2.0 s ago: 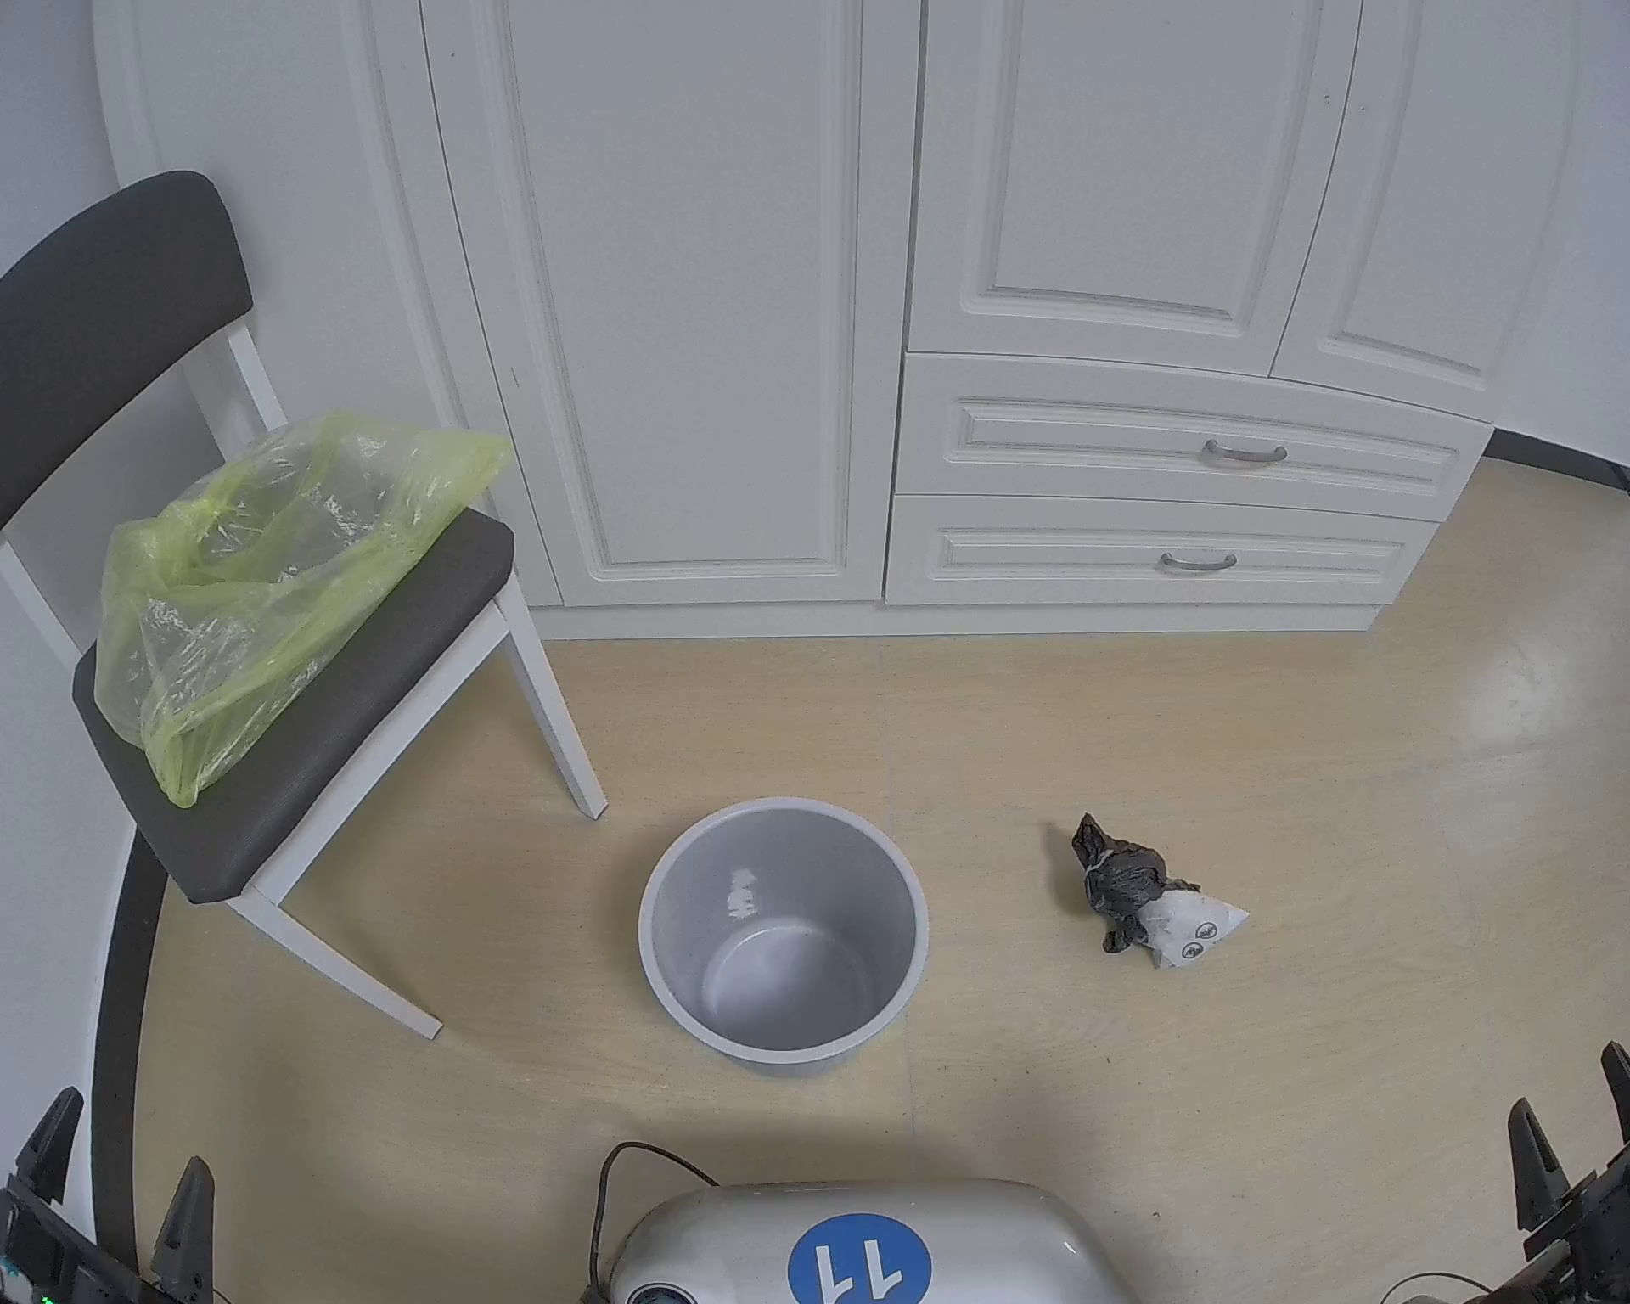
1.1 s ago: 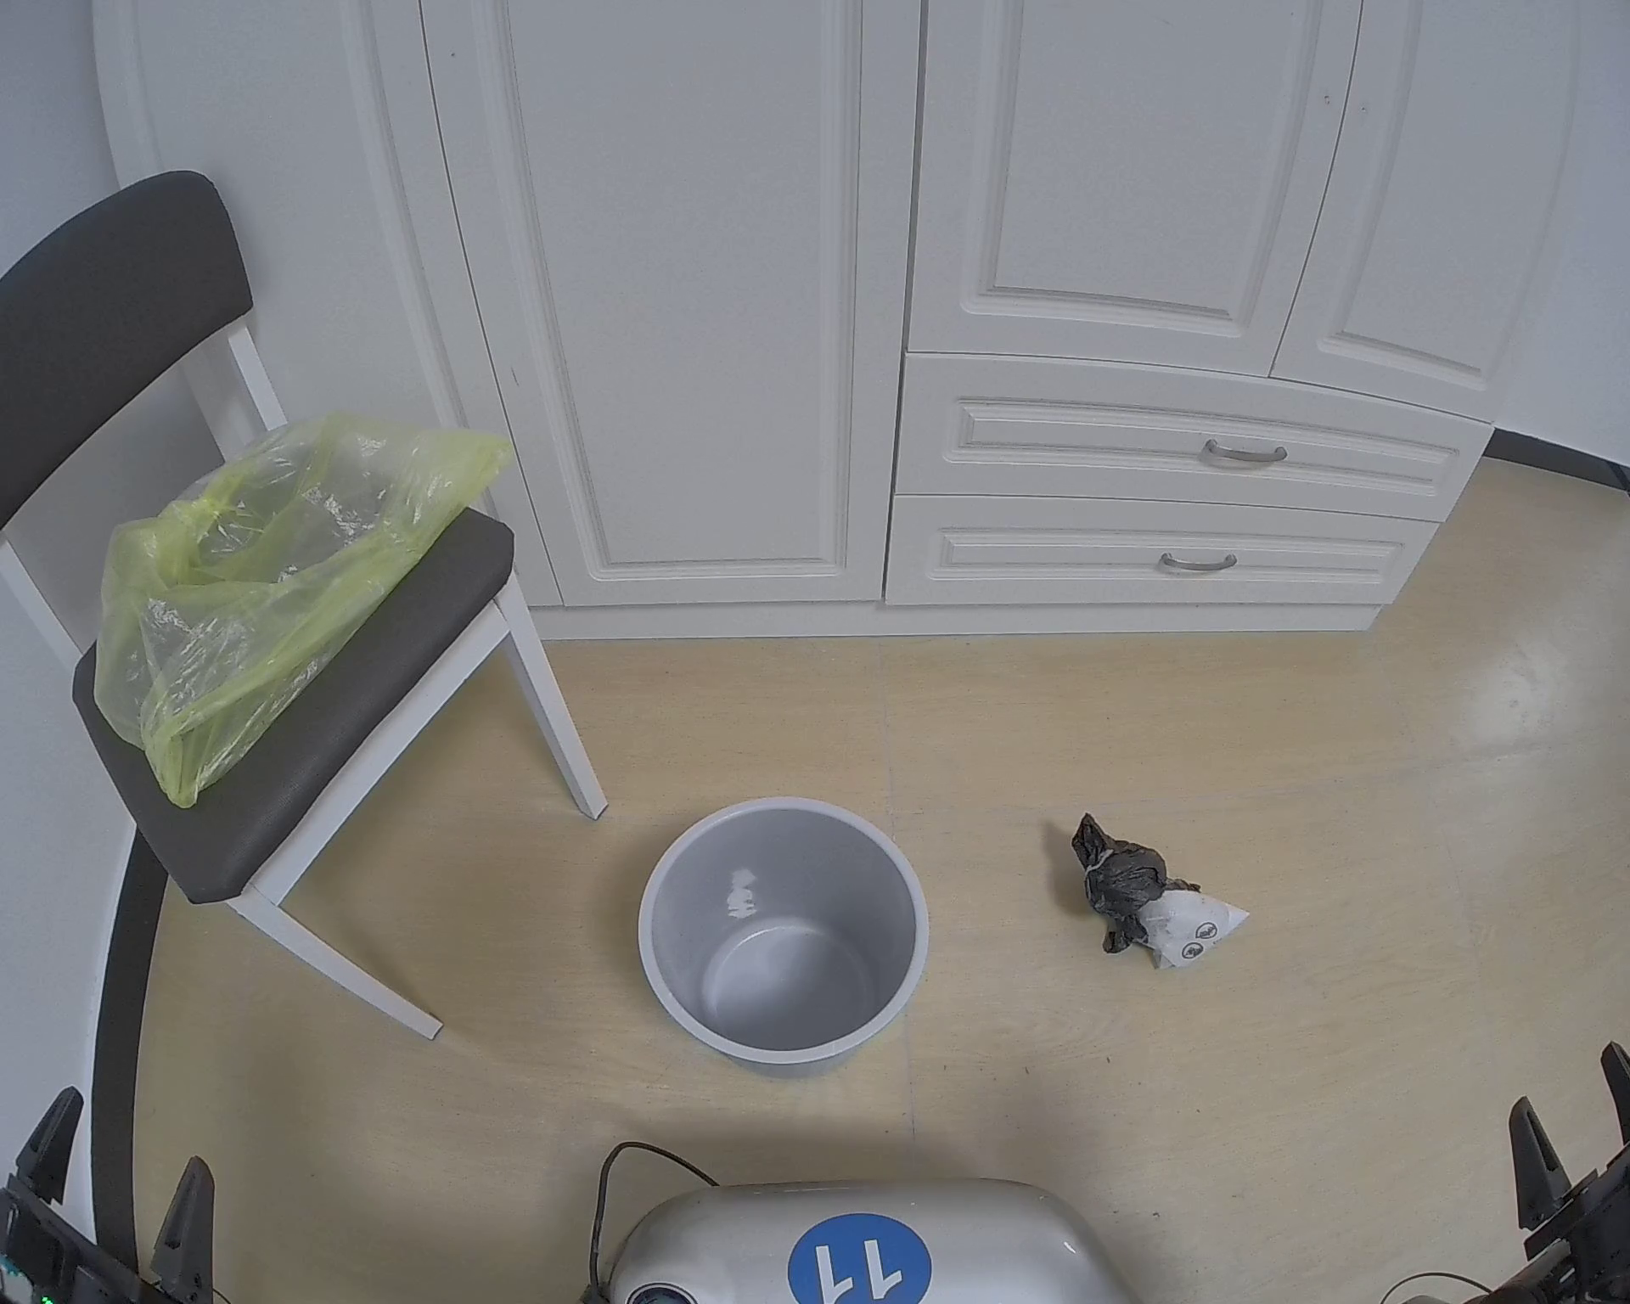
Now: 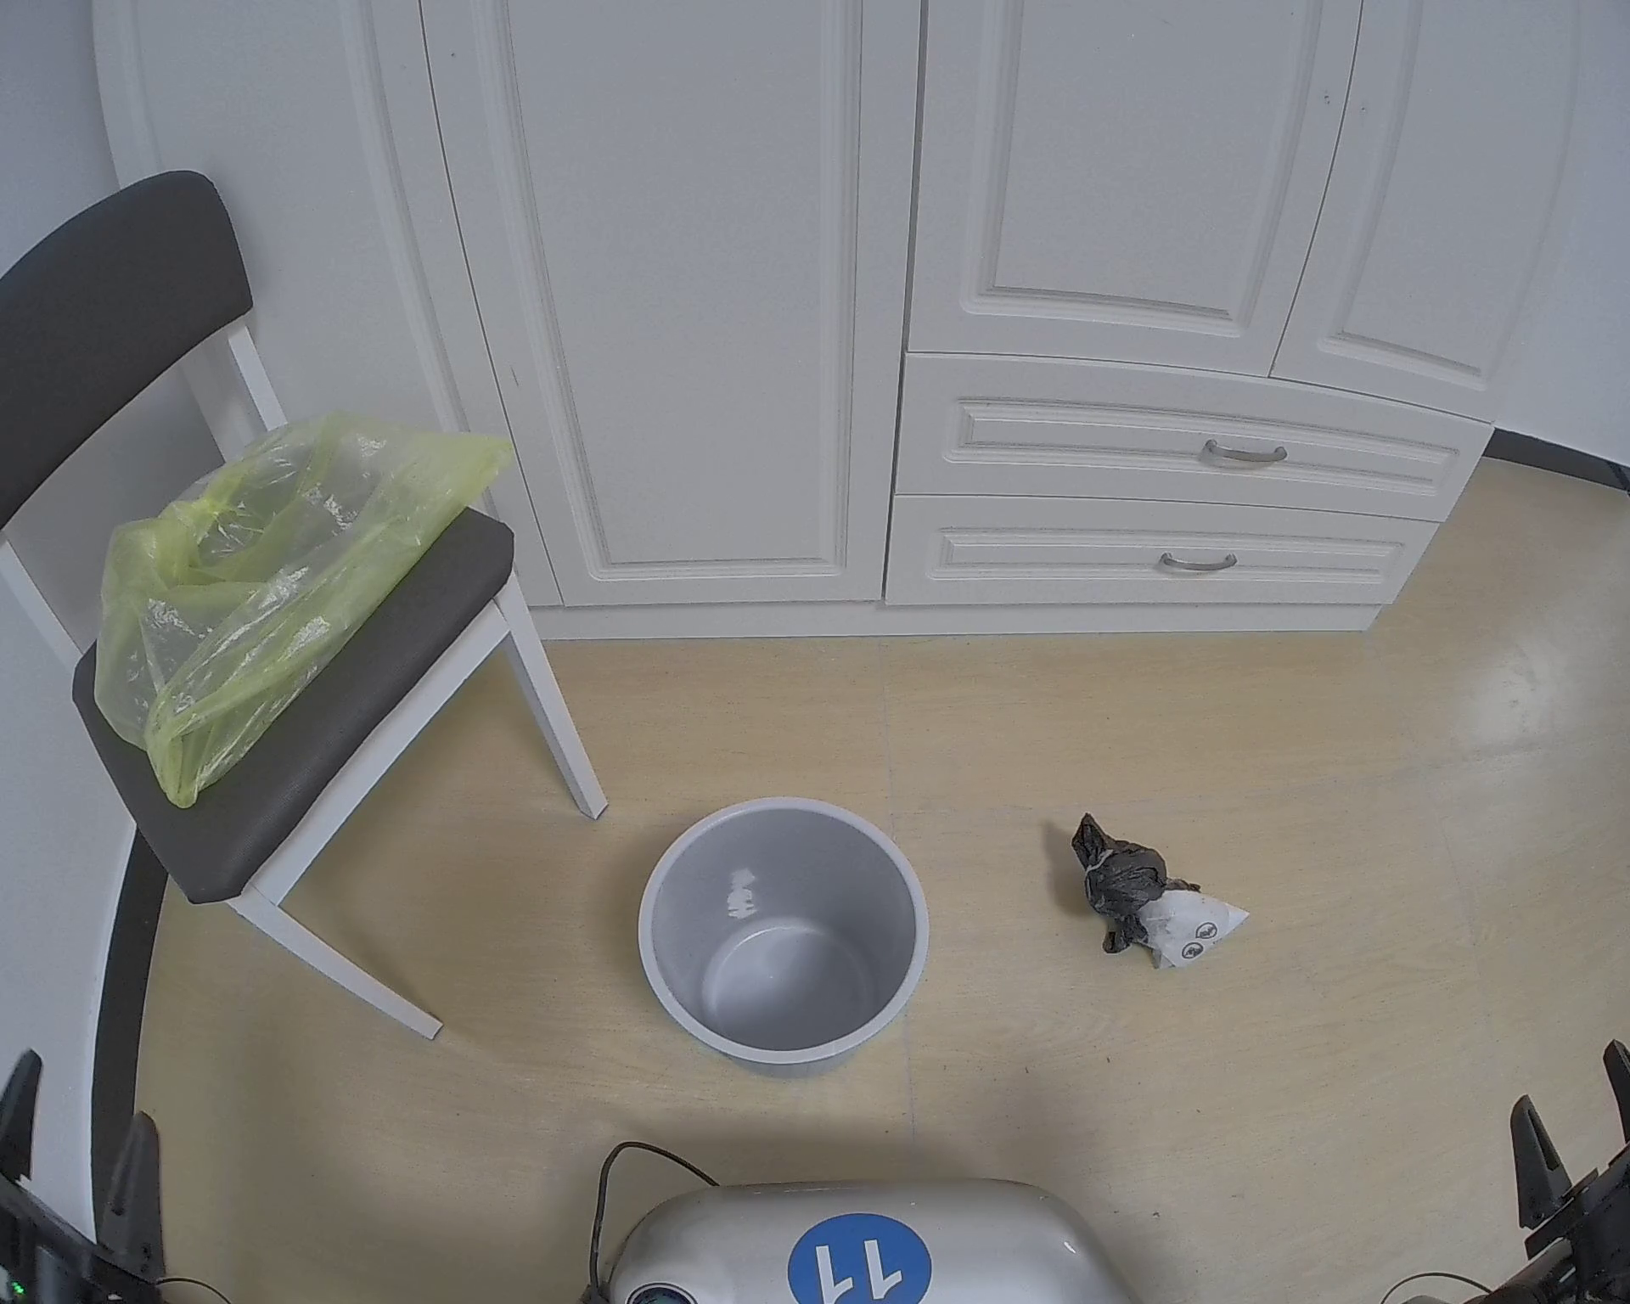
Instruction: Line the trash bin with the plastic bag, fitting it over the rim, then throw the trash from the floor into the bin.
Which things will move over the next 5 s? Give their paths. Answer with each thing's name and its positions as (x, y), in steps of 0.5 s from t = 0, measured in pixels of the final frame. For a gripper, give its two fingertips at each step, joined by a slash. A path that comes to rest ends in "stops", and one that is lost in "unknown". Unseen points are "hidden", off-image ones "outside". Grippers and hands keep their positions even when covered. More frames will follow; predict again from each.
robot's left gripper: (40, 1064)/(149, 1123) outside/(14, 1037) outside outside/(59, 879) outside/(107, 828) (60, 807)/(171, 830) (94, 773)/(201, 767) (55, 752)/(147, 733) (8, 743)/(86, 717) (38, 746)/(118, 721) (68, 738)/(93, 730)
robot's right gripper: (1522, 1104)/(1609, 1051) (1522, 1104)/(1607, 1052) (1522, 1104)/(1607, 1052) (1615, 1034)/outside (1607, 759)/outside (1569, 713)/outside (1570, 725)/(1626, 729) (1570, 731)/(1619, 731) (1581, 730)/(1625, 727) (1577, 746)/(1618, 735) (1572, 757)/(1613, 742)

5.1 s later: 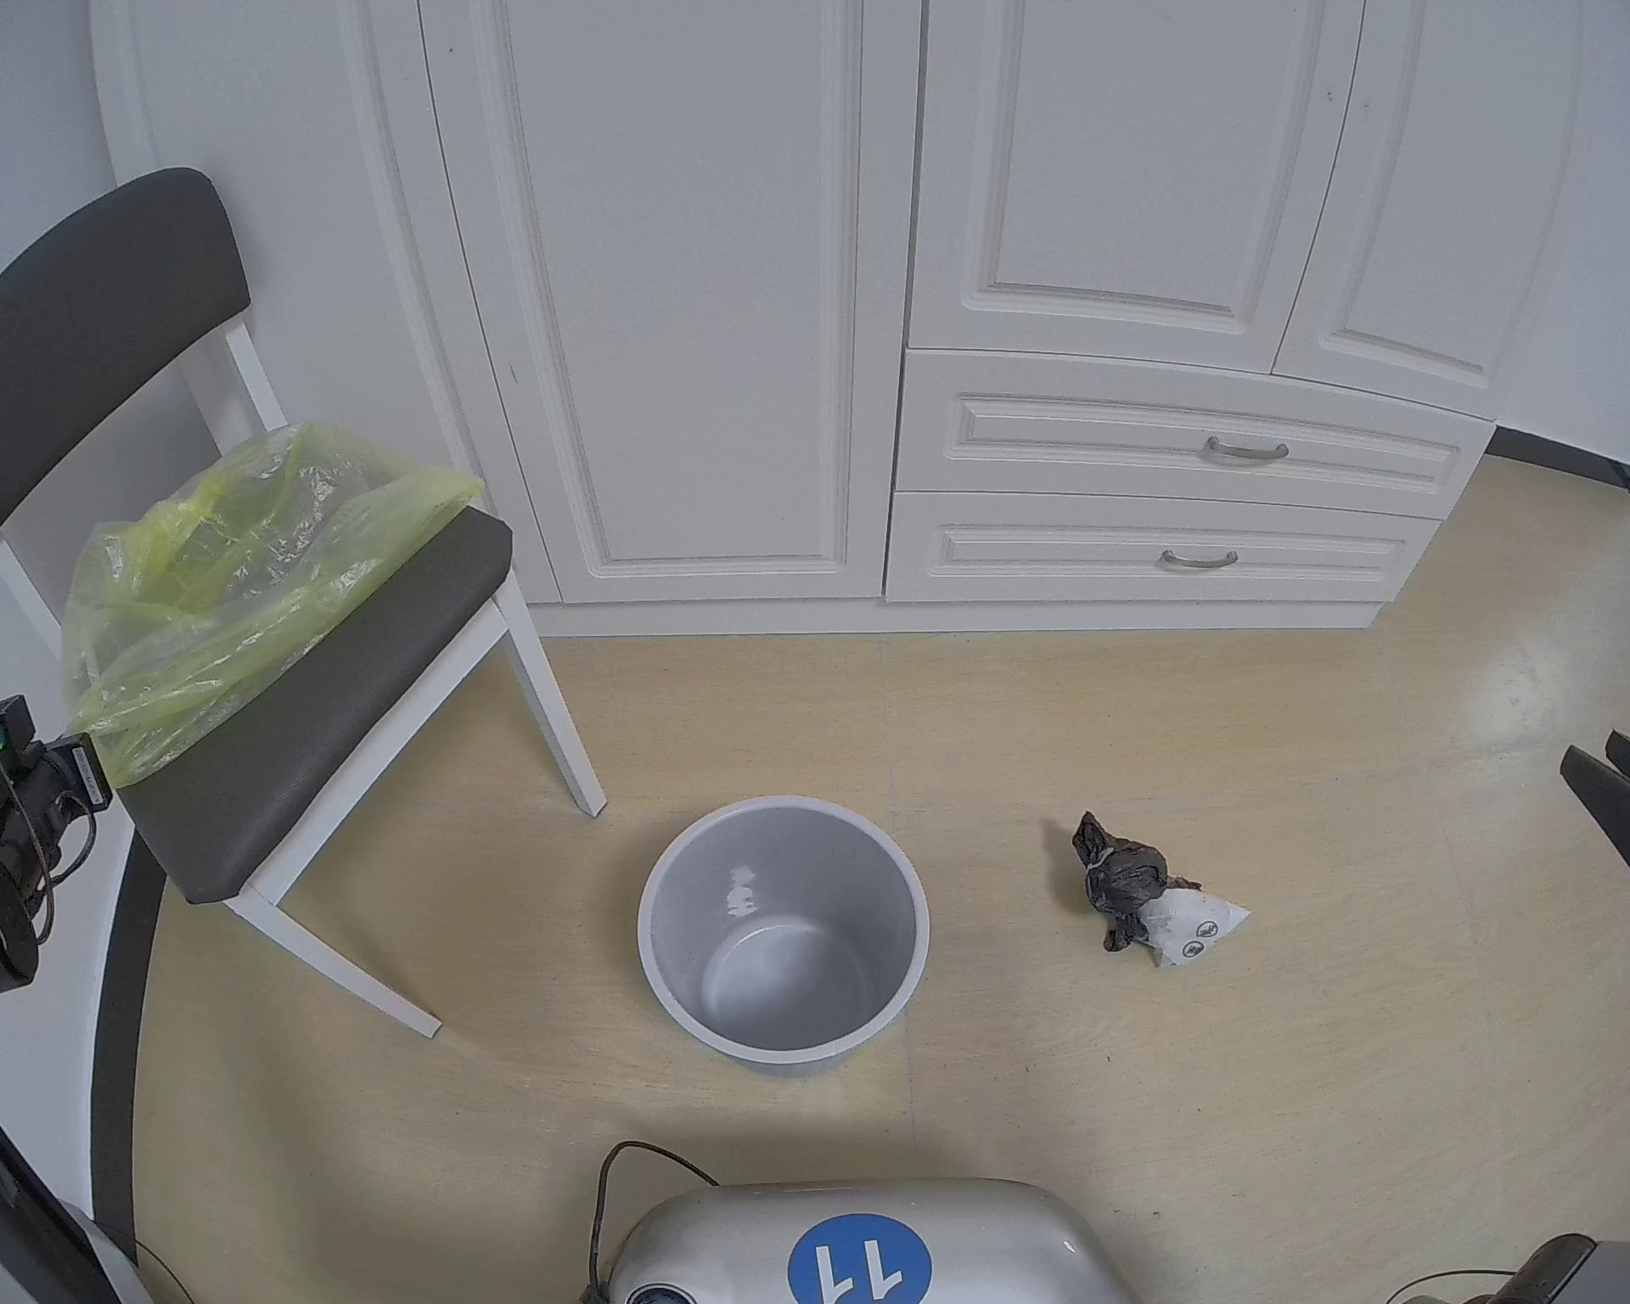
yellow plastic bag: (244, 583) (247, 583) (250, 588) (275, 605) (292, 617) (305, 608) (322, 589) (339, 570) (415, 611) (446, 693) (444, 850)
robot's left gripper: (77, 735)/(83, 734) (82, 697)/(86, 695) (89, 681)/(92, 679) (83, 633)/(86, 631) (52, 595)/(55, 593) (63, 596)/(65, 594) (57, 547)/(59, 547) (135, 491)/(139, 489) (216, 523)/(221, 522) outside outside
robot's right gripper: (1571, 758)/(1612, 743) (1565, 764)/(1608, 745) (1570, 737)/(1616, 724) (1566, 618)/(1628, 659) (1534, 637)/(1604, 670) (1517, 662)/(1593, 681) (1458, 585)/(1542, 588) (1352, 670)/(1454, 651) (1278, 732)/(1394, 693) (1173, 795)/(1306, 736) (1077, 800)/(1217, 750)

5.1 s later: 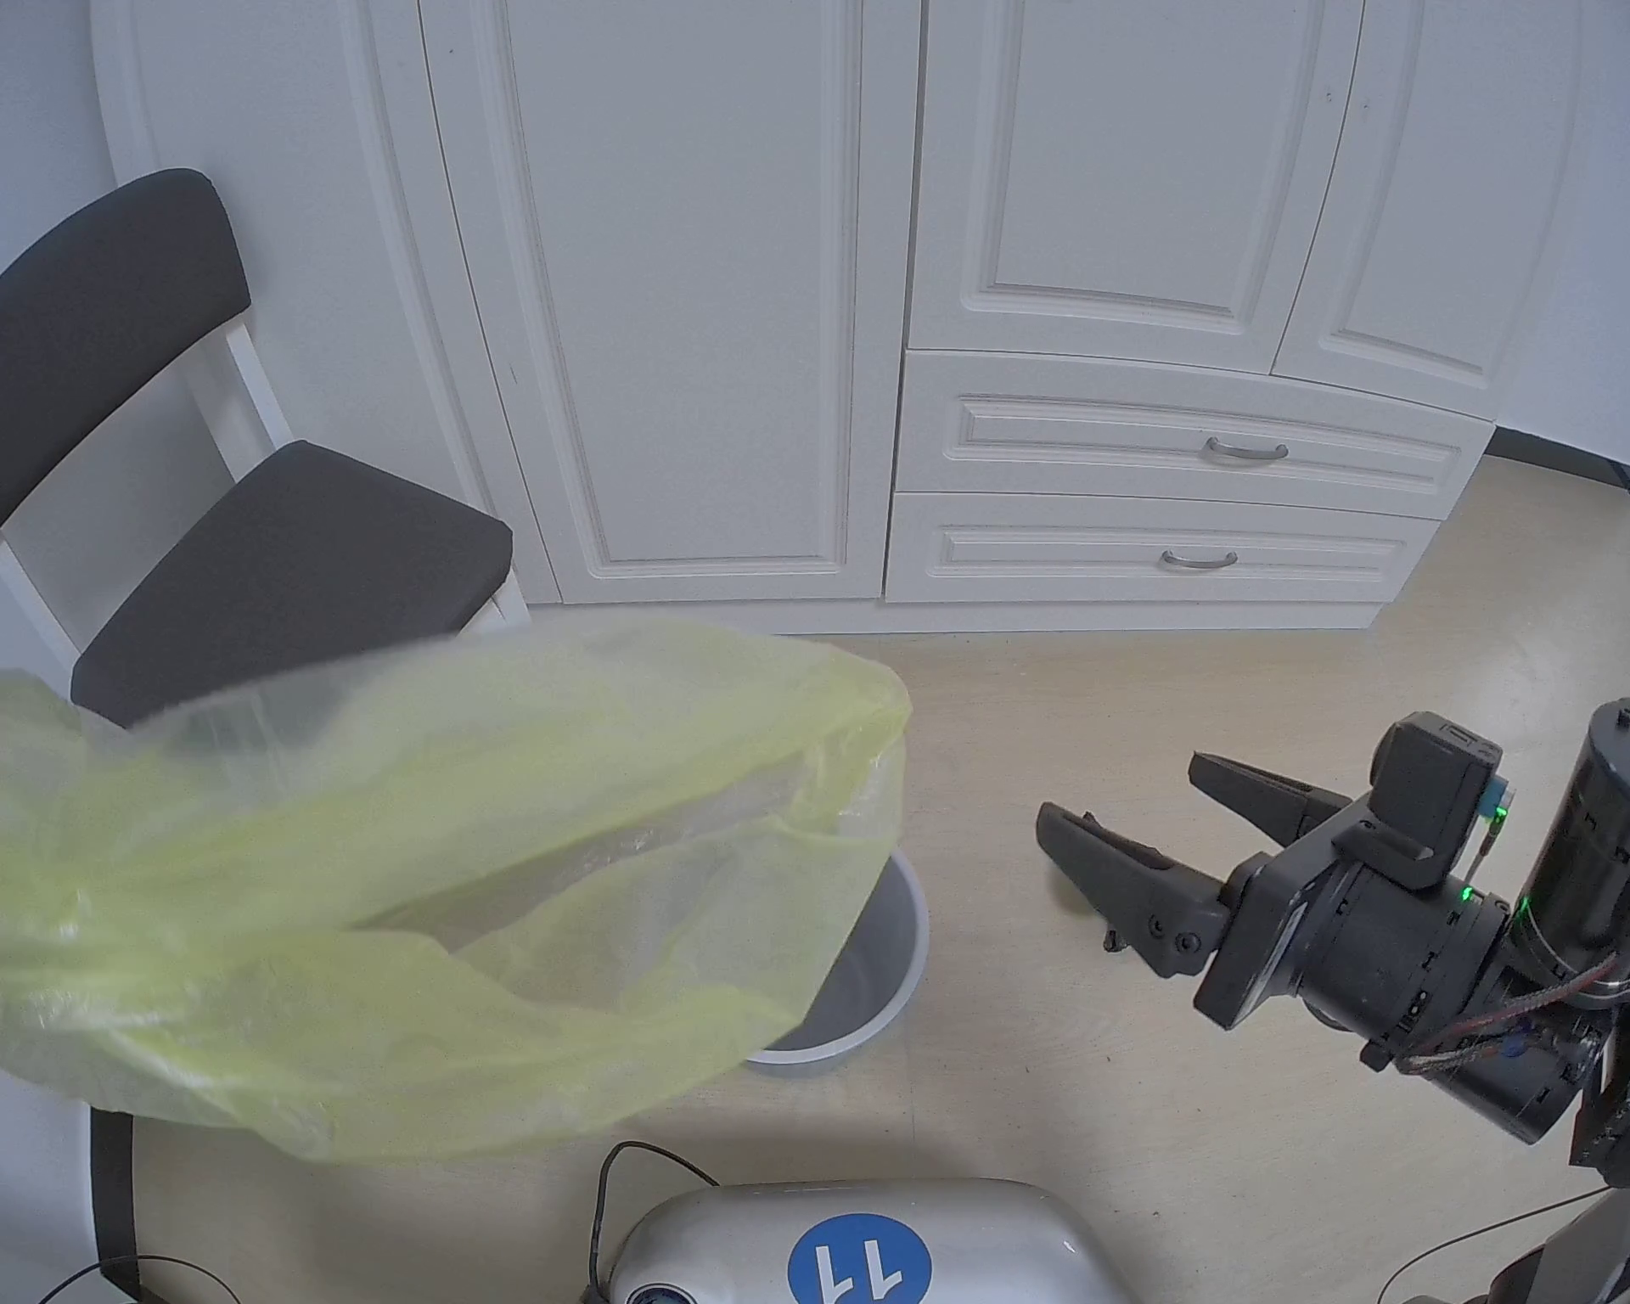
yellow plastic bag: (443, 881) (420, 1006) (458, 1063) (497, 1121) (489, 1212) (487, 1243) (484, 1251) (469, 1257) (464, 1262) (477, 1267) (492, 1249)
robot's right gripper: (1052, 817)/(1197, 766) (1002, 912)/(1152, 843) (926, 970)/(1083, 900) (938, 968)/(1094, 898) (930, 1095)/(1073, 992) (926, 1170)/(1067, 1030) (920, 1173)/(1063, 1030) (885, 1224)/(1026, 1091) (794, 1251)/(929, 1132) (794, 1212)/(929, 1091) (801, 1216)/(934, 1094)

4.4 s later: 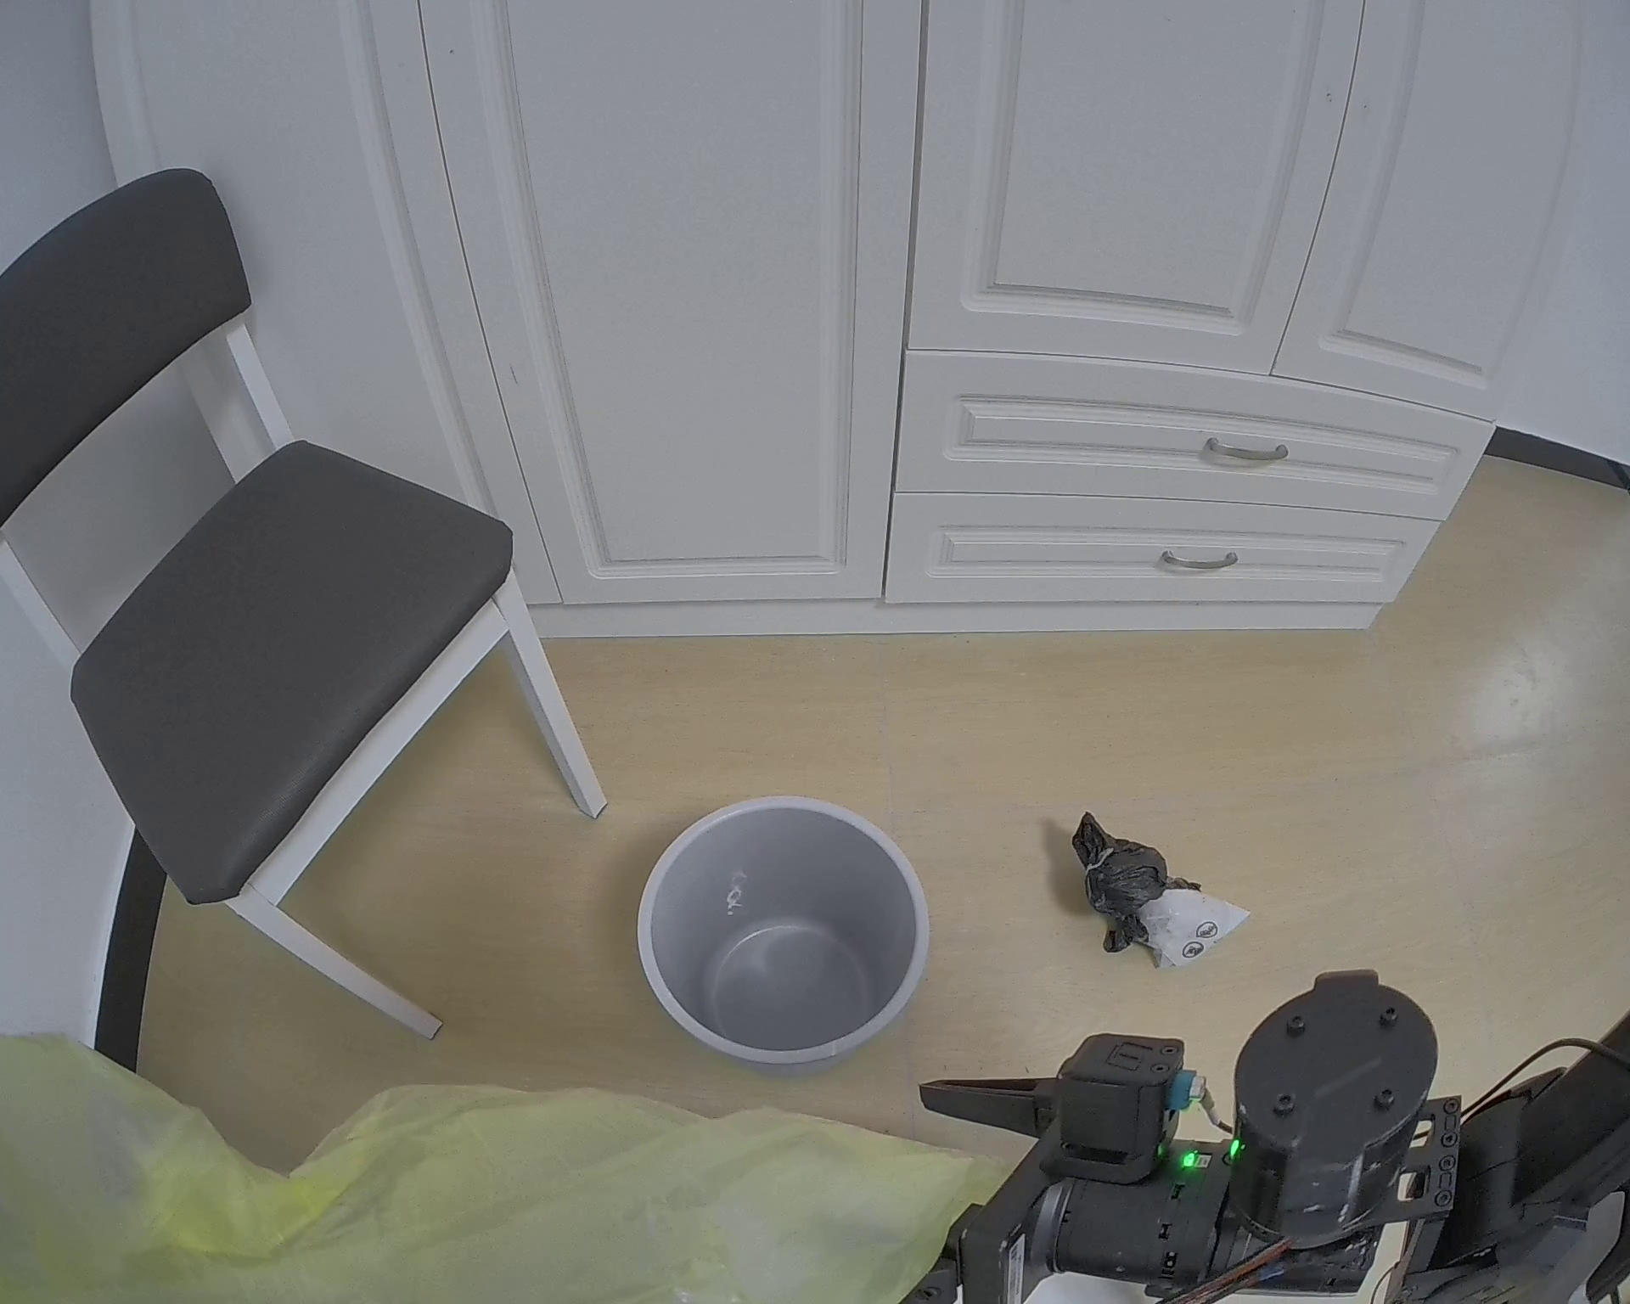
yellow plastic bag: (474, 1271) (489, 1253) (505, 1234) (541, 1181) (658, 984) (746, 867) (792, 870) (837, 873) (859, 863) (875, 851) (883, 881)
robot's left gripper: outside outside outside outside (116, 805)/(115, 821) (379, 685)/(385, 689) (494, 766)/(502, 766) (484, 779)/(491, 780) (486, 757)/(493, 757) (635, 712)/(643, 714) (796, 745)/(805, 747)
robot's right gripper: (789, 1216)/(924, 1099) (801, 1215)/(934, 1094) (832, 1126)/(876, 1088) (892, 1049)/(899, 1043) (1064, 798)/(1072, 795) (1148, 597)/(1156, 598) (1125, 666)/(1133, 666) (1197, 794)/(1204, 790) (1195, 763)/(1203, 760) (1119, 716)/(1127, 713) (942, 806)/(950, 802)

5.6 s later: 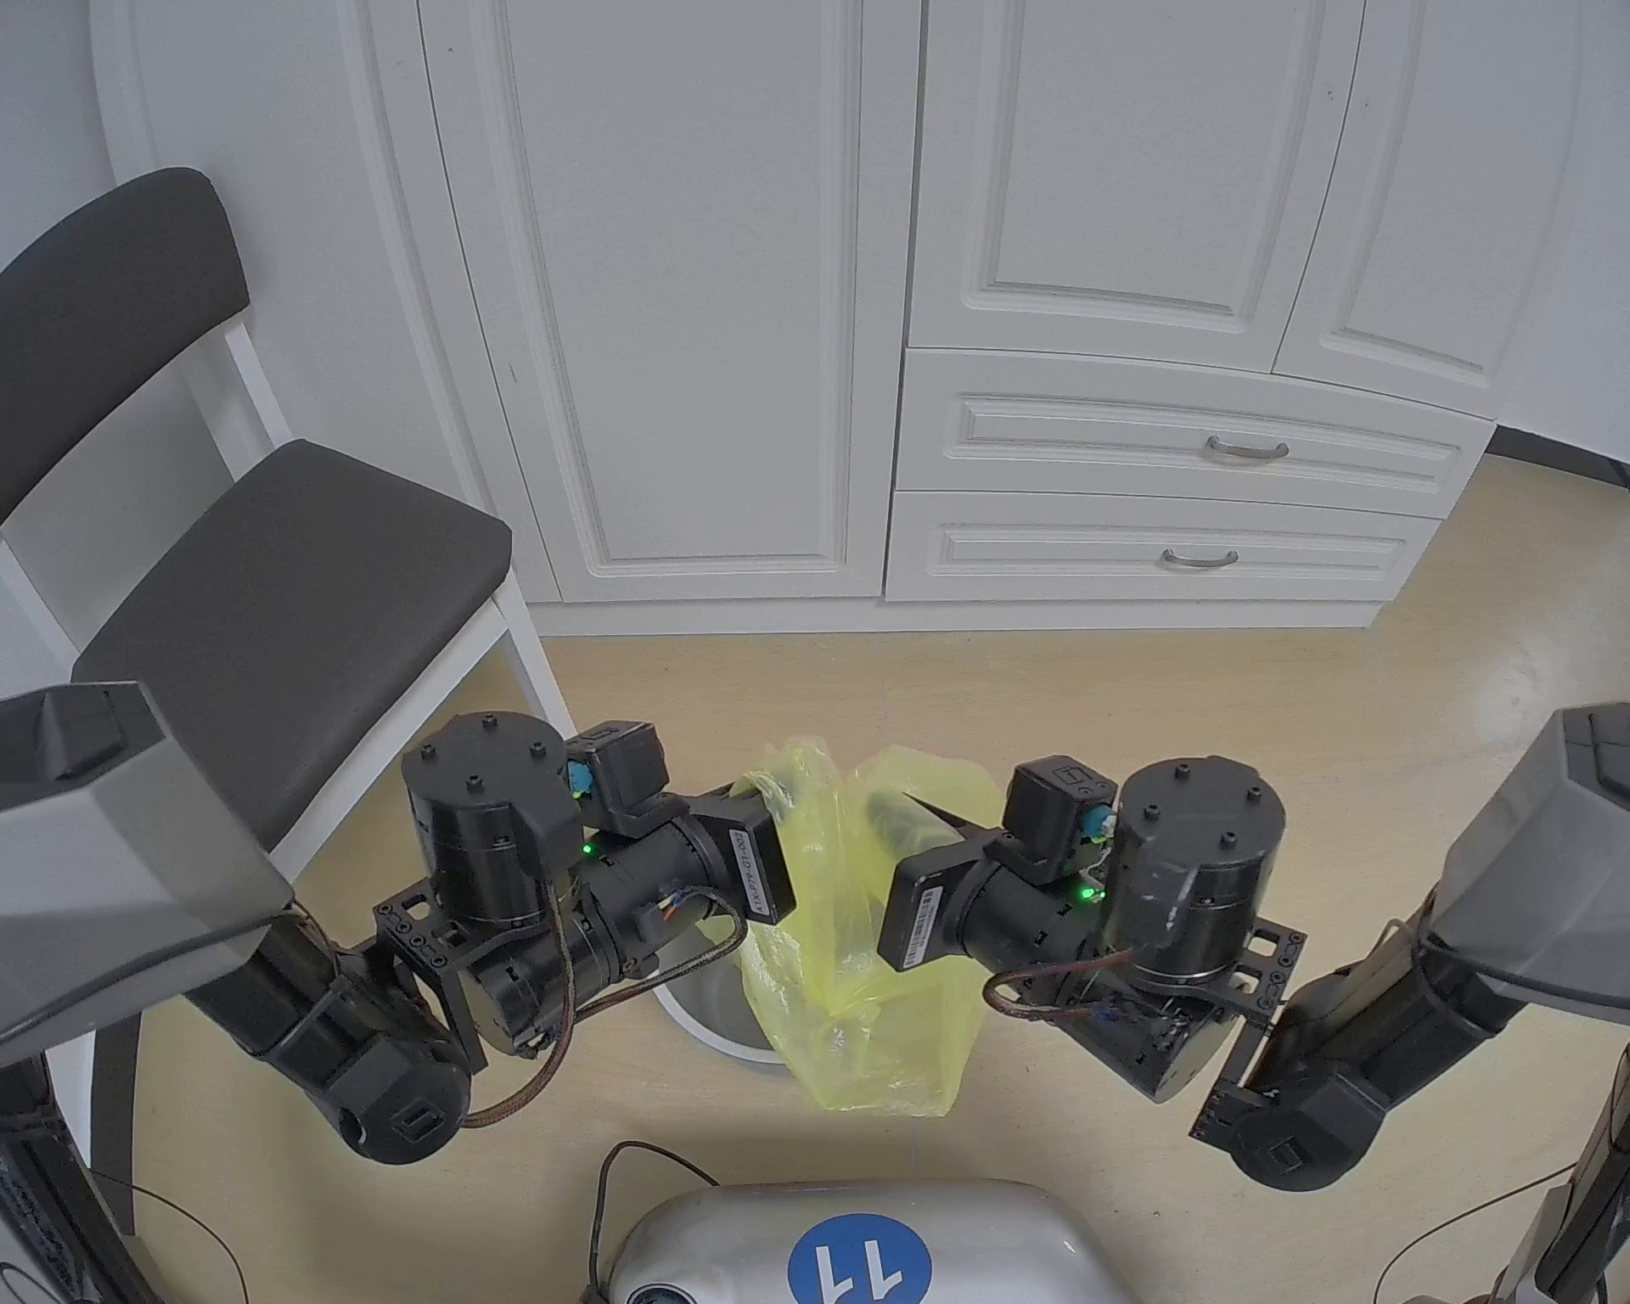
yellow plastic bag: (866, 925) (818, 922) (771, 920) (804, 916) (821, 922) (813, 935) (800, 947) (783, 958) (774, 966) (767, 966) (782, 958)
robot's left gripper: (793, 776)/(801, 777) (774, 780)/(781, 780) (751, 758)/(758, 759) (794, 777)/(801, 777) (828, 800)/(834, 799) (808, 819)/(814, 818) (733, 847)/(738, 846) (701, 859)/(707, 858) (726, 859)/(731, 858) (693, 889)/(699, 889) (731, 881)/(737, 881)
robot's right gripper: (875, 804)/(882, 803) (795, 817)/(802, 816) (767, 843)/(774, 842) (819, 813)/(825, 813) (870, 798)/(876, 799) (854, 830)/(859, 830) (762, 874)/(768, 875) (747, 886)/(752, 887) (766, 859)/(771, 861) (700, 871)/(705, 872) (741, 869)/(746, 870)

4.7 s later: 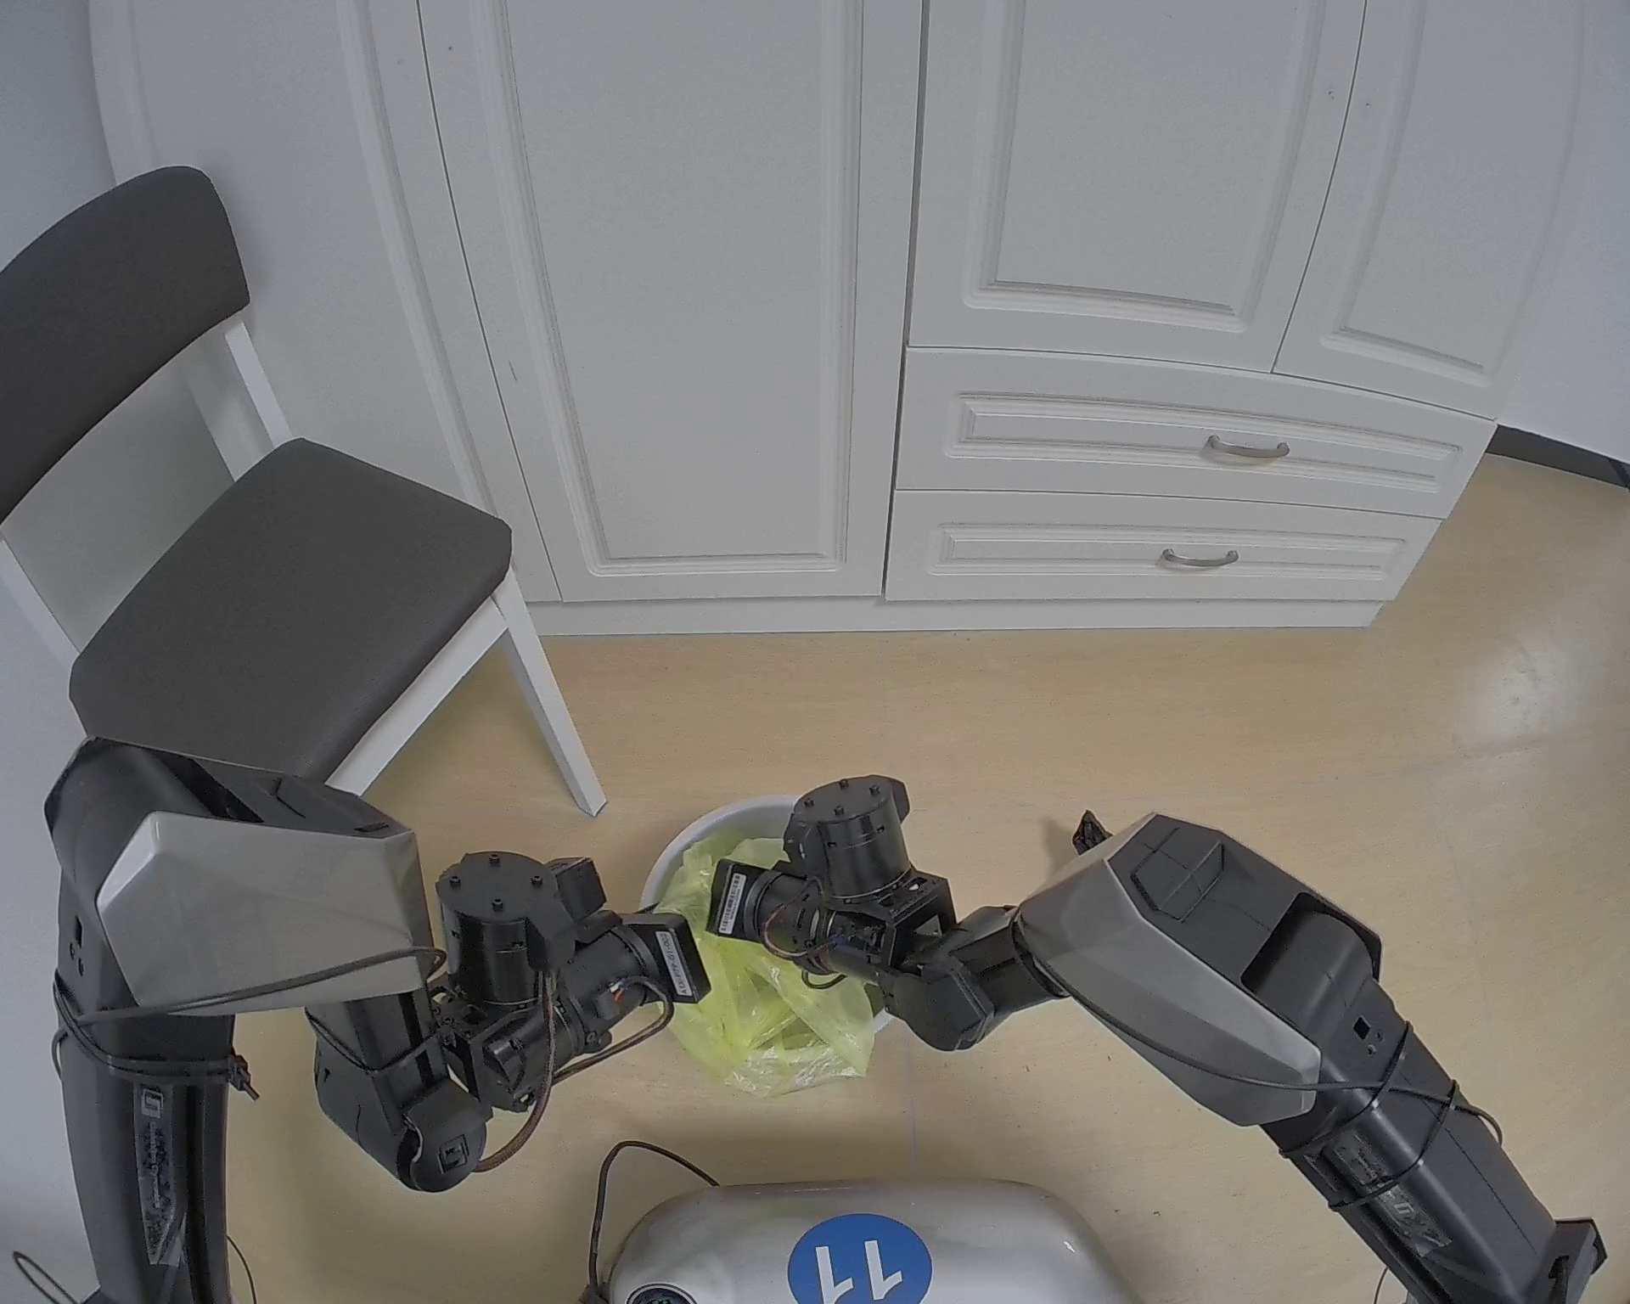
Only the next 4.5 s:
yellow plastic bag: (764, 965) (795, 953) (815, 939) (835, 925) (813, 944) (816, 965) (810, 976) stops
robot's left gripper: (699, 902)/(705, 901) (754, 853)/(760, 853) (761, 840)/(767, 840) (691, 854)/(697, 855) (629, 864)/(634, 865) (602, 901)/(608, 903) (578, 941)/(583, 943) (579, 943)/(584, 946) (556, 957)/(561, 960) (590, 965)/(595, 968)
robot's right gripper: (698, 884)/(702, 885) (784, 850)/(789, 852) (925, 810)/(930, 812) (1018, 795)/(1023, 795) (1027, 853)/(1032, 853) (1058, 918)/(1063, 916) (1068, 954)/(1073, 952) (1073, 970)/(1078, 967) (1086, 969)/(1090, 966) (1060, 982)/(1065, 979)

